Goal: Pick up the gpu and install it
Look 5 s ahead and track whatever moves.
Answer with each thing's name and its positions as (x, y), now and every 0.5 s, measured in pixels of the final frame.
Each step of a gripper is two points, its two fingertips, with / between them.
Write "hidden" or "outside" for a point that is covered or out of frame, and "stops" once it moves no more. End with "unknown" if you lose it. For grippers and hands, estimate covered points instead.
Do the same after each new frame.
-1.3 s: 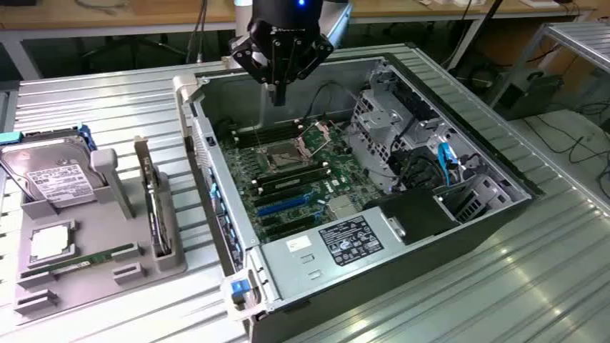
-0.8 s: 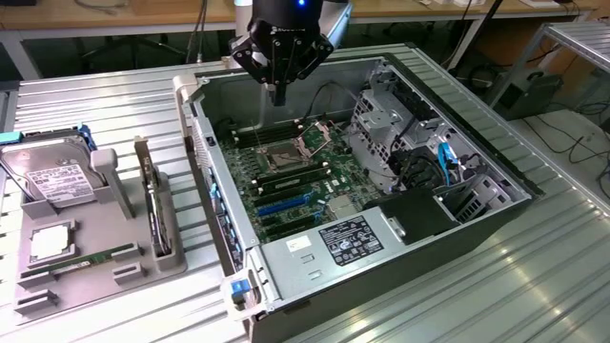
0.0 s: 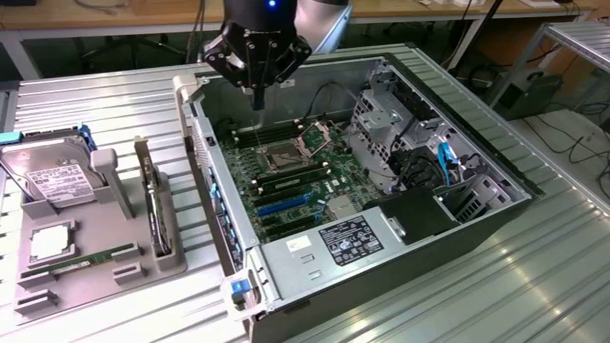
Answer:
gripper: (257, 105)/(257, 105) (234, 111)/(234, 111) (212, 117)/(211, 117) (186, 127)/(185, 128) (171, 137)/(170, 137) (157, 147)/(157, 147) (144, 158)/(143, 158) (143, 159)/(142, 159) (143, 159)/(142, 159) (143, 159)/(142, 159) (149, 158)/(136, 160)

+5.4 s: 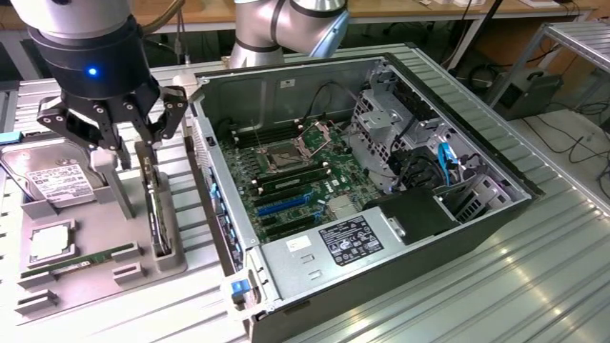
gripper: (153, 160)/(130, 163) (150, 166)/(127, 170) (152, 176)/(130, 180) (154, 182)/(132, 186) (156, 188)/(135, 192) (159, 193)/(138, 197) (160, 197)/(139, 201) (161, 199)/(141, 204) (162, 201)/(142, 206) (163, 204)/(143, 209) (164, 207)/(145, 212)

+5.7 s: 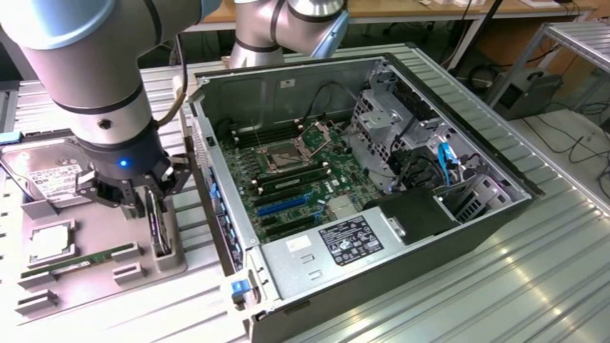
graphics card with black fan: (155, 204) (155, 204) (155, 204) (154, 205) (154, 203) (154, 201) (151, 194) (148, 188) (146, 180) (147, 169) (148, 158)
gripper: (163, 208)/(144, 213) (163, 209)/(144, 213) (160, 210)/(148, 212) (159, 210)/(148, 213) (159, 209)/(147, 213) (158, 207)/(147, 210) (157, 202)/(145, 205) (154, 192)/(141, 195) (151, 180)/(138, 183) (150, 168)/(136, 172) (152, 154)/(137, 157)

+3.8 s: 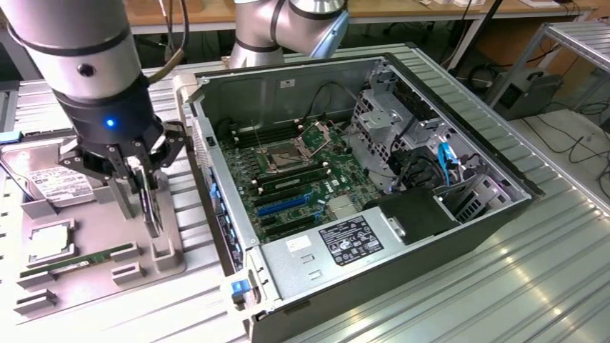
graphics card with black fan: (146, 184) (147, 173) (148, 162) (149, 152) (150, 141) (171, 135) (193, 129) (215, 122) (236, 116) (263, 114) (285, 114)
gripper: (152, 184)/(139, 188) (150, 174)/(137, 177) (151, 161)/(136, 165) (154, 147)/(139, 150) (159, 136)/(143, 139) (174, 119)/(158, 123) (196, 111)/(180, 114) (216, 109)/(201, 111) (239, 105)/(225, 107) (268, 104)/(255, 105) (289, 106)/(277, 108)

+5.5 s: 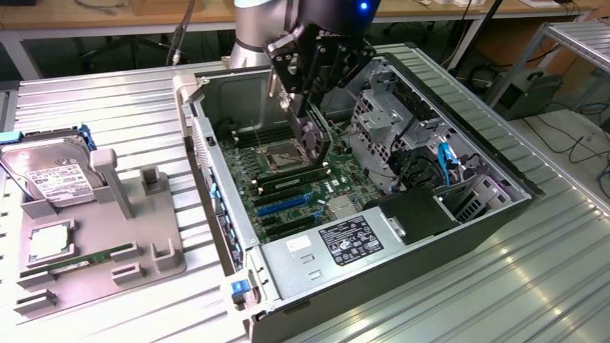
graphics card with black fan: (302, 115) (316, 116) stops
gripper: (311, 110)/(300, 112) (326, 114)/(316, 115) (327, 114)/(316, 116) (327, 114)/(316, 116) (327, 114)/(316, 116) (327, 114)/(317, 116) (329, 114)/(319, 116) (330, 113)/(321, 117) stops

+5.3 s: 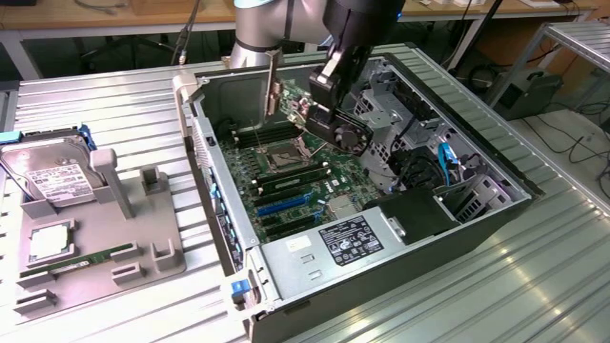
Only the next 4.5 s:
graphics card with black fan: (316, 114) (315, 116) (314, 117) (314, 119) (313, 120) (312, 122) (312, 125) (311, 127) (310, 130) (306, 134)
gripper: (330, 113)/(325, 119) (330, 113)/(325, 120) (329, 113)/(326, 121) (328, 114)/(326, 122) (327, 115)/(326, 123) (326, 116)/(327, 124) (325, 116)/(327, 125) (324, 118)/(327, 126) (323, 119)/(327, 128) (321, 122)/(326, 130)

